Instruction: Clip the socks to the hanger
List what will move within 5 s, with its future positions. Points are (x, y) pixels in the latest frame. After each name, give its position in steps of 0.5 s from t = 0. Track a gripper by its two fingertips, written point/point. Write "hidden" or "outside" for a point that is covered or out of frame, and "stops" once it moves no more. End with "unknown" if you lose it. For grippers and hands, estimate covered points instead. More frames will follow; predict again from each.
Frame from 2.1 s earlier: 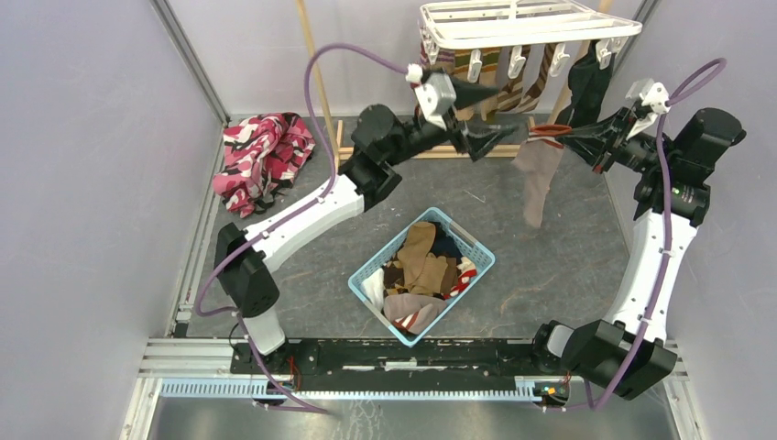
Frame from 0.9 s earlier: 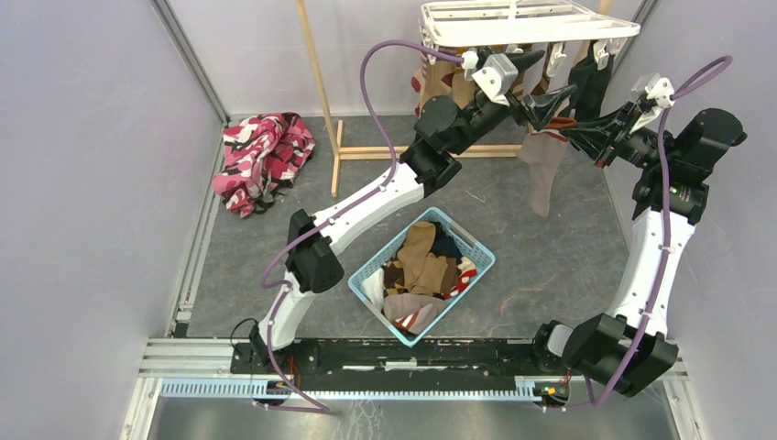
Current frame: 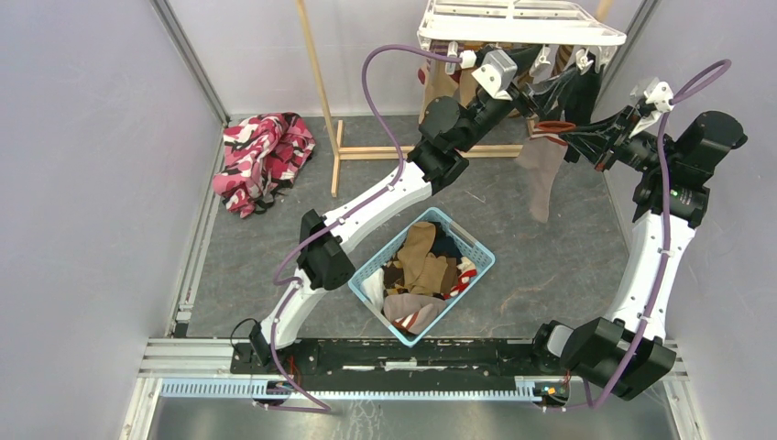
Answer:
white clip hanger: (520, 28) (520, 28) (522, 28) (513, 28) (508, 29) (513, 29) (516, 27) (510, 28) (505, 29) stops
robot's left gripper: (550, 45)/(575, 68) (552, 55)/(571, 72) (545, 52)/(568, 73) (537, 33)/(561, 53) (541, 37)/(559, 52) (535, 60)/(553, 76) (534, 39)/(553, 57) (535, 40)/(552, 56) (532, 46)/(546, 60) (523, 47)/(536, 60) (524, 47)/(536, 61)

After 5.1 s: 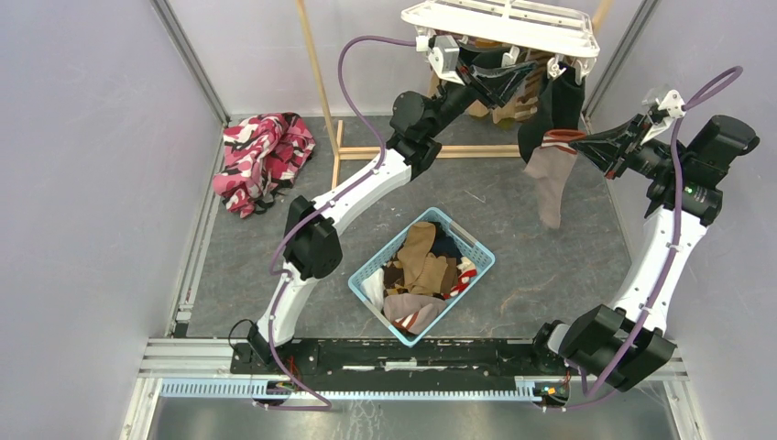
grey sock with red-striped cuff: (552, 170) (554, 170) (555, 171) (556, 170) (556, 171) (556, 170) (556, 170) (556, 171) (554, 171) (536, 165) (499, 154)
robot's left gripper: (523, 46)/(535, 60) (520, 40)/(531, 55) (517, 39)/(527, 54) (516, 40)/(524, 55) (516, 43)/(523, 57) (516, 47)/(521, 58) (513, 44)/(517, 52) (514, 41)/(517, 48) (520, 45)/(524, 49) stops
robot's right gripper: (573, 141)/(573, 141) (574, 141)/(574, 141) (575, 141)/(575, 141) (577, 140)/(577, 140) (577, 141)/(577, 141) (578, 140)/(578, 140) (578, 140)/(578, 140) (578, 140)/(578, 140) (579, 139)/(579, 139) (551, 137)/(551, 137) (521, 115)/(521, 115)

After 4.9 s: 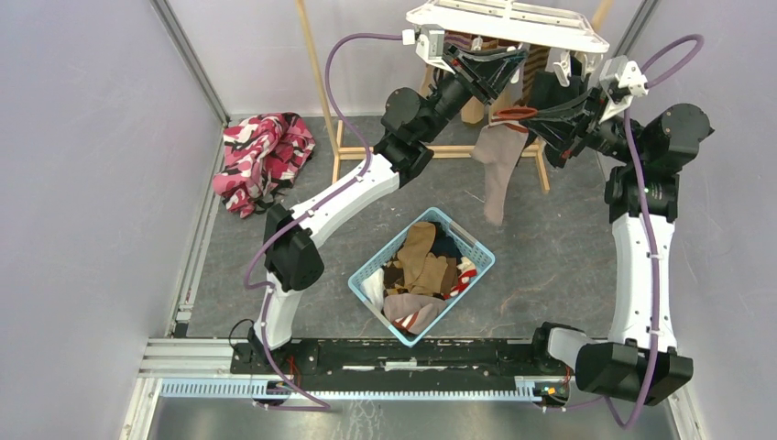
grey sock with red-striped cuff: (500, 157) (497, 137) (498, 130) (499, 128) (499, 127) (498, 127) (502, 127) (502, 137) stops
robot's left gripper: (521, 48)/(526, 50) (521, 49)/(525, 51) (522, 49)/(526, 52) (522, 49)/(526, 52) (521, 50)/(526, 53) (521, 51)/(525, 55) (521, 51)/(525, 55) (516, 50)/(530, 64) (487, 81)/(507, 96) (453, 133)/(473, 153) (389, 239)/(406, 261)
robot's right gripper: (523, 116)/(523, 116) (518, 99)/(518, 99) (522, 91)/(522, 91) (521, 93)/(521, 93) (521, 90)/(521, 90) (520, 89)/(520, 89) (521, 86)/(521, 86) (521, 86)/(521, 86) (515, 98)/(524, 89) (510, 149)/(527, 125) (489, 272)/(494, 233)

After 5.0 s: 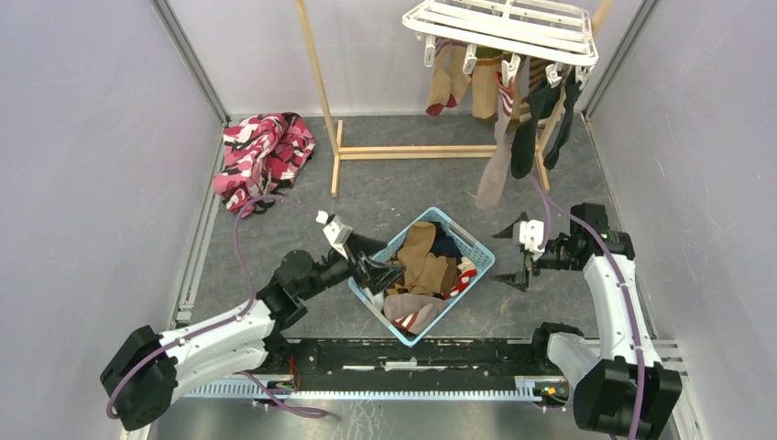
grey sock with red-striped cuff: (500, 140) (490, 121) stops
grey sock with red-striped cuff: (413, 312) (413, 312) (413, 312) (413, 312) (413, 312) (415, 306) (421, 286) (420, 274) (421, 272) (424, 271) (430, 272)
robot's left gripper: (388, 243)/(404, 264) (383, 263)/(396, 274) (394, 266)/(402, 268) (419, 301)/(438, 315) (412, 300)/(424, 310) (424, 298)/(424, 298) (420, 270)/(420, 270) (413, 247)/(413, 247) (417, 242)/(417, 242) (418, 244)/(423, 243) (404, 282)/(420, 307)
robot's right gripper: (489, 274)/(493, 236) (493, 275)/(499, 239) (495, 267)/(504, 232) (494, 267)/(503, 232) (494, 267)/(503, 233) (493, 268)/(501, 233) (472, 284)/(465, 245) (454, 290)/(447, 252) (439, 271)/(439, 245) (440, 253)/(440, 253) (448, 261)/(448, 261)

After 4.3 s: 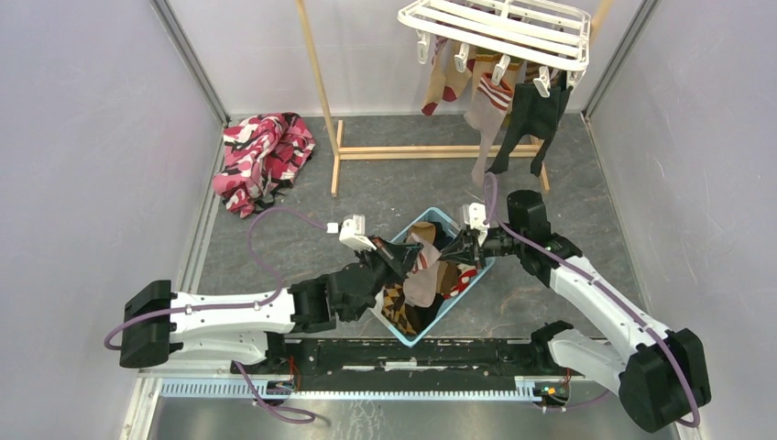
robot's left gripper: (420, 243)/(420, 243) (403, 273)/(422, 295) (429, 285)/(445, 308) (444, 271)/(444, 271) (443, 268)/(443, 268) (437, 281)/(437, 281) (439, 279)/(439, 279) (428, 258)/(428, 258) (437, 260)/(437, 260) stops
robot's right gripper: (437, 256)/(437, 256) (447, 258)/(447, 258) (449, 261)/(449, 261) (449, 261)/(449, 261) (451, 263)/(451, 263) (454, 269)/(454, 269) (461, 266)/(461, 266) (464, 268)/(463, 263) (466, 286)/(456, 252) (444, 258)/(439, 237) (449, 260)/(445, 243)

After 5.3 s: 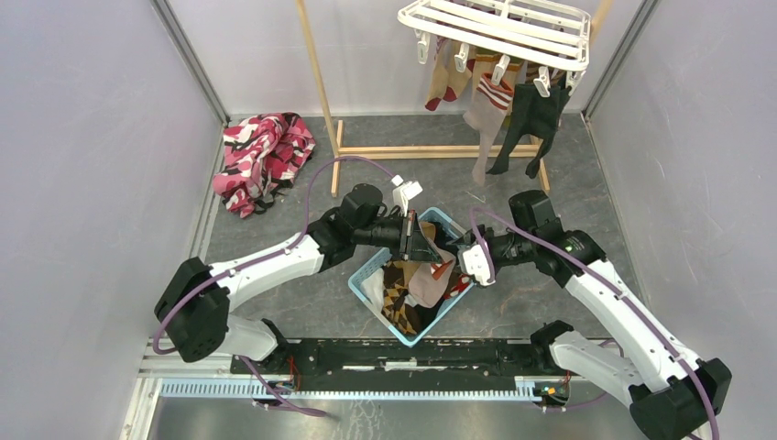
grey sock with red-striped cuff: (430, 278) (430, 279) (429, 280) (429, 279) (429, 276) (430, 275) (431, 275) (428, 262) (432, 265) (435, 269) (436, 272)
robot's left gripper: (440, 260)/(440, 260) (440, 262)/(440, 262) (445, 258)/(445, 258) (430, 247)/(437, 250) (415, 272)/(418, 305) (430, 250)/(439, 268) (441, 249)/(441, 249) (439, 217)/(439, 217) (446, 227)/(446, 227) (451, 231)/(451, 231) (452, 235)/(452, 235)
robot's right gripper: (453, 269)/(446, 245) (449, 260)/(446, 243) (443, 261)/(441, 252) (437, 263)/(437, 262) (440, 252)/(440, 251) (442, 252)/(441, 251) (442, 255)/(442, 254) (455, 266)/(447, 226) (451, 242)/(450, 202) (443, 242)/(443, 218) (446, 248)/(444, 222)

